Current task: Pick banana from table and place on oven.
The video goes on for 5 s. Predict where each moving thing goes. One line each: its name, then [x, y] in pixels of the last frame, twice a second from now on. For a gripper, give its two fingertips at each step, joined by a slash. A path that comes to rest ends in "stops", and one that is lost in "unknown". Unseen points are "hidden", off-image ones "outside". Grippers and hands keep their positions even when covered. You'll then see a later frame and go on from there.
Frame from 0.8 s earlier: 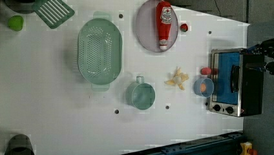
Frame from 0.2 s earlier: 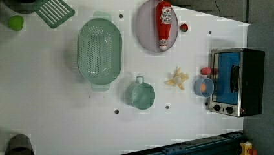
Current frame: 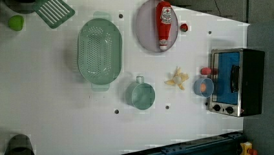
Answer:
black robot gripper: outside outside [189, 78]/[199, 93] [183, 78]/[190, 91] [181, 80]/[185, 89] [190, 78]/[191, 83] [212, 72]/[214, 78] [247, 67]/[249, 73] [255, 75]/[264, 86] [259, 81]/[272, 94] [256, 80]/[269, 92]

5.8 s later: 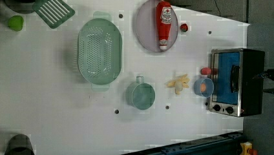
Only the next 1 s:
black robot gripper: [252, 78]/[263, 90] [247, 75]/[259, 89] [250, 81]/[262, 98]

